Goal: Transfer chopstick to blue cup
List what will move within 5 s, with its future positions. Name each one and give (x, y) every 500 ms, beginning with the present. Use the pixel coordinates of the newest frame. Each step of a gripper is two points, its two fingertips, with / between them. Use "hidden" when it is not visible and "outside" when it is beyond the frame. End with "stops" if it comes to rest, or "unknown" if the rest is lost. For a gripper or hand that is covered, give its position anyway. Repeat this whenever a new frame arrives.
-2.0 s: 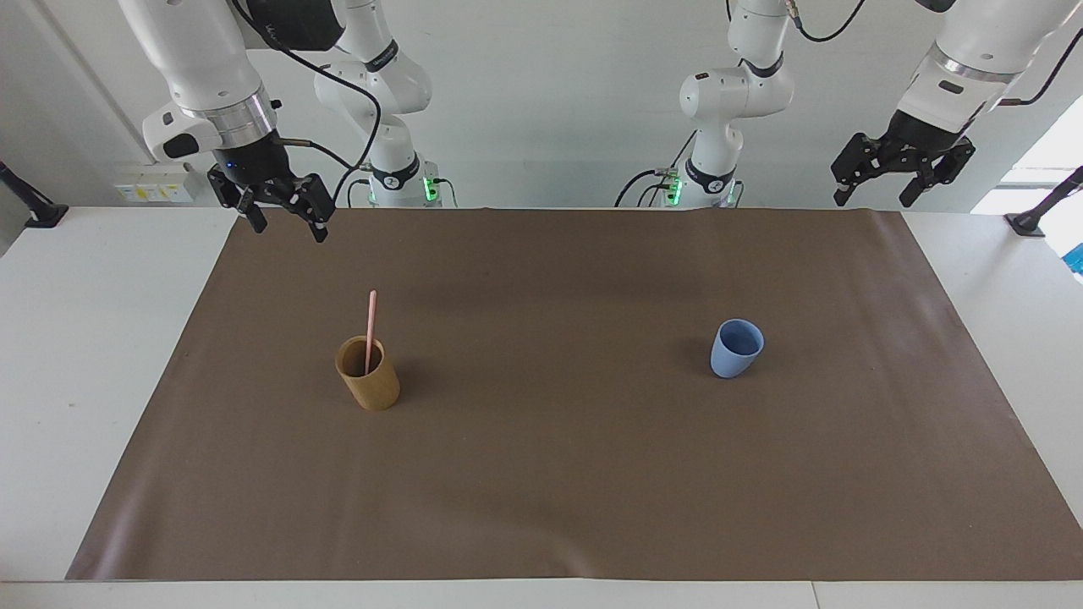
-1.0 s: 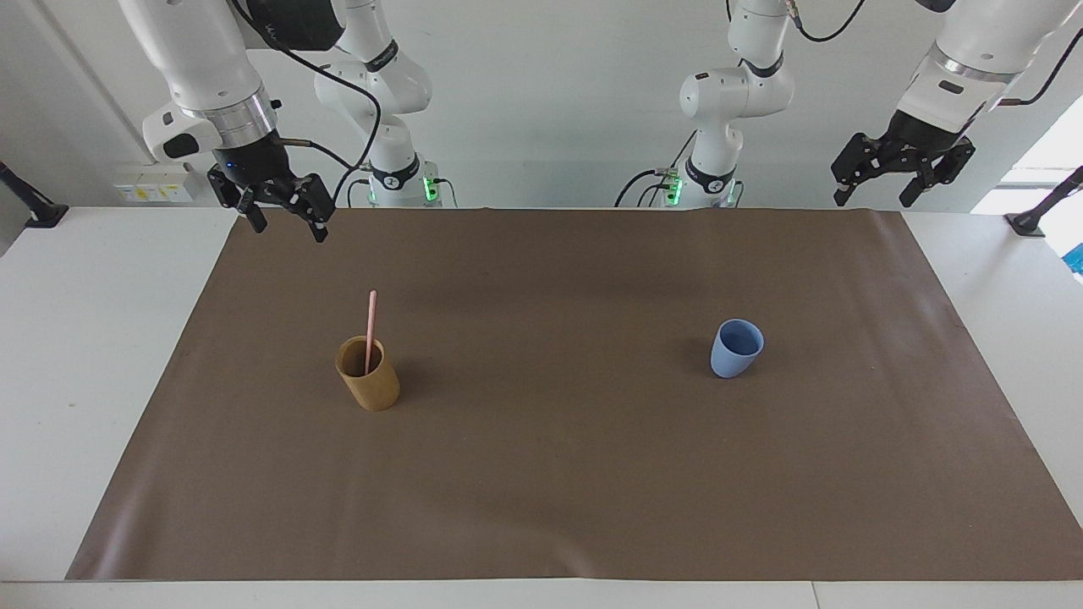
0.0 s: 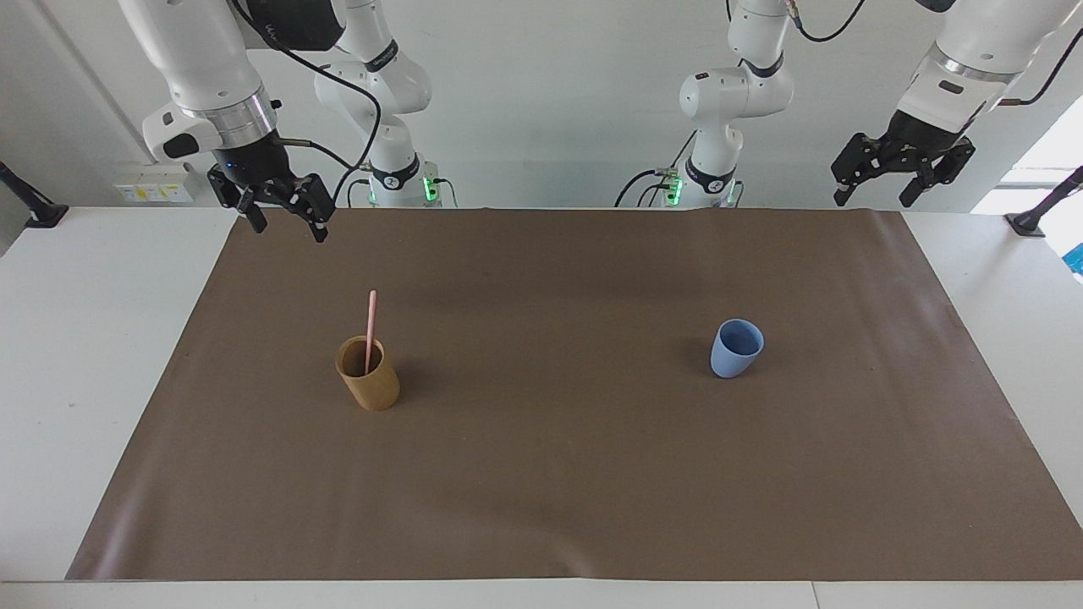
blue cup: (736, 347) (736, 347) (736, 347) (736, 347) (736, 347) (736, 347) (736, 347) (736, 347) (726, 347) (691, 342) (622, 334)
robot's left gripper: (843, 201)/(905, 202) (843, 201)/(905, 202) (843, 201)/(905, 202) (841, 200)/(902, 200) (819, 252)/(877, 253) (766, 314)/(816, 314) (735, 340)/(781, 341) (748, 349)/(771, 349) (757, 350)/(759, 350) (680, 333)/(682, 332) (620, 325)/(622, 325)

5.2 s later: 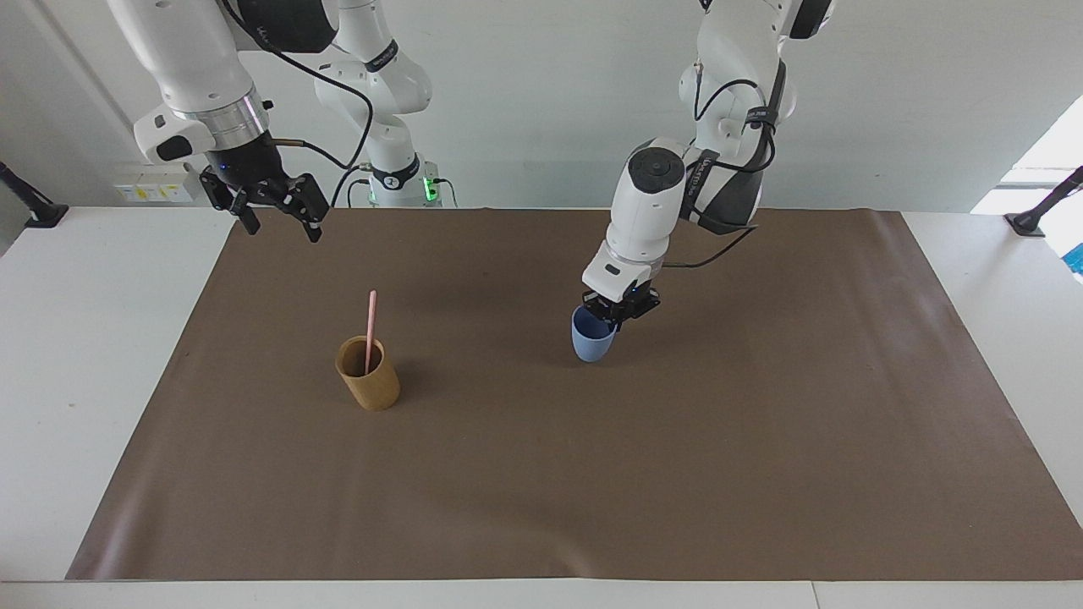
blue cup: (594, 332) (583, 337) (572, 342) (568, 346) stops
robot's left gripper: (613, 330)/(615, 330) (593, 337)/(595, 336) (590, 341)/(592, 340) (585, 348)/(587, 347) (573, 349)/(597, 347) (602, 330)/(653, 324) (694, 303)/(749, 296) (785, 289)/(841, 282) (867, 261)/(925, 256) (867, 220)/(928, 217) (859, 217)/(920, 215)
robot's right gripper: (257, 230)/(314, 237) (261, 238)/(320, 244) (282, 246)/(341, 250) (295, 252)/(354, 255) (295, 252)/(355, 255) (310, 259)/(368, 262) (337, 294)/(394, 295) (346, 301)/(398, 302) (364, 304)/(376, 304) (364, 303)/(370, 303) (358, 272)/(364, 272)

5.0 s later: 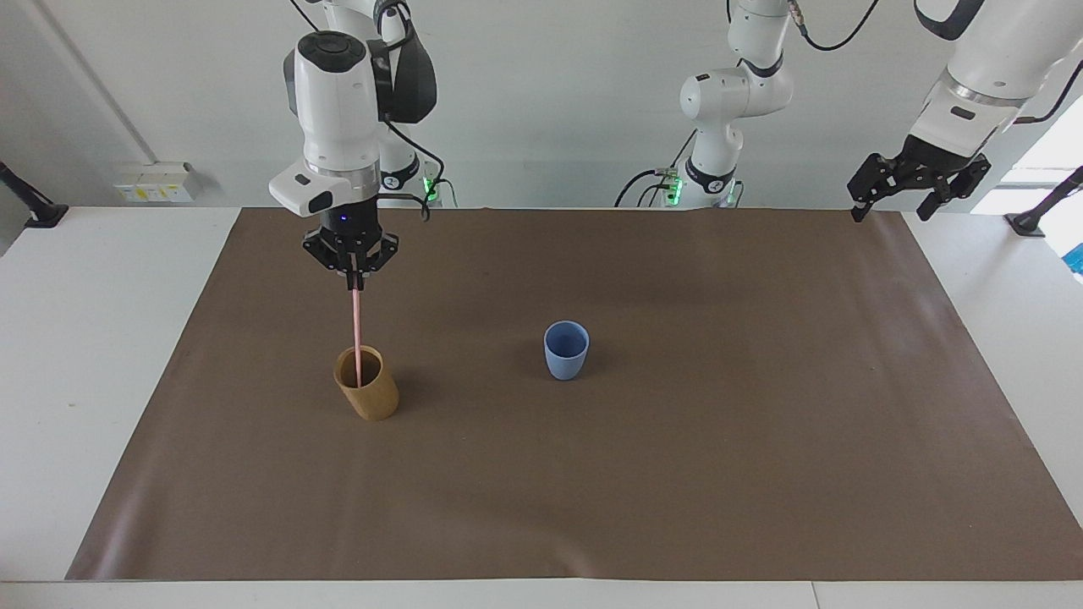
pink chopstick: (357, 333) (365, 314) (425, 301) (498, 289) (538, 295) (555, 299) (567, 328) (560, 331) (548, 330) stops
robot's left gripper: (858, 217)/(920, 216) (872, 215)/(932, 211) (869, 215)/(929, 212) (847, 215)/(905, 215) (831, 215)/(890, 216) (823, 214)/(883, 216) (833, 215)/(892, 216) stops
robot's right gripper: (357, 274)/(363, 275) (359, 251)/(365, 252) (408, 244)/(413, 245) (496, 235)/(500, 237) (544, 250)/(547, 253) (553, 262)/(556, 266) (560, 289)/(563, 292) (557, 288)/(559, 292) (550, 277)/(564, 297) (498, 238)/(534, 264) (364, 224)/(417, 236)

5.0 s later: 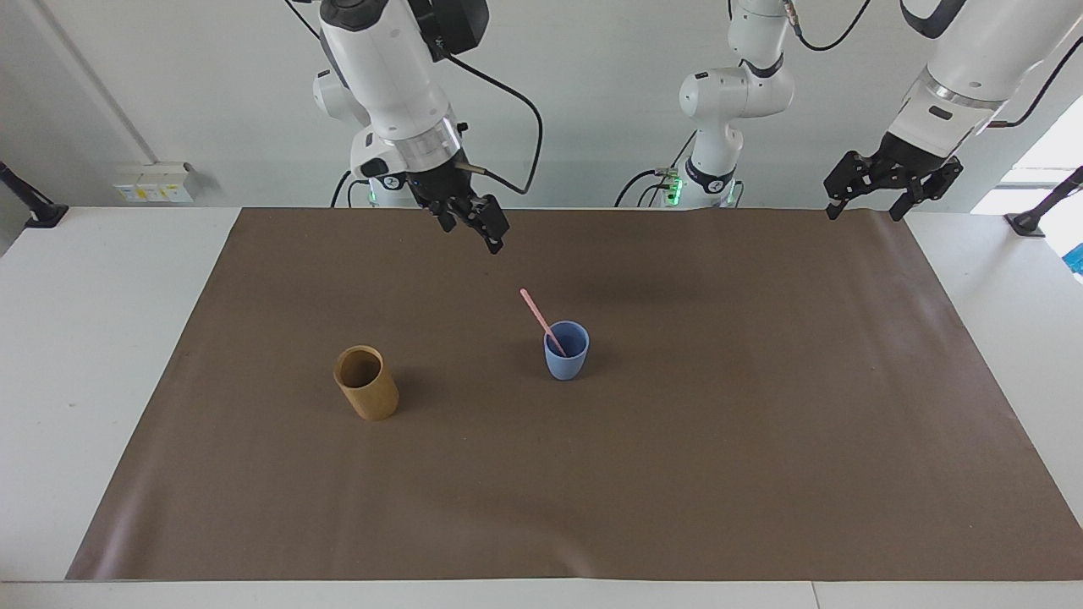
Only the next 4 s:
robot's right gripper: (373, 225)/(425, 238) (295, 203)/(357, 208) (275, 197)/(338, 203) stops

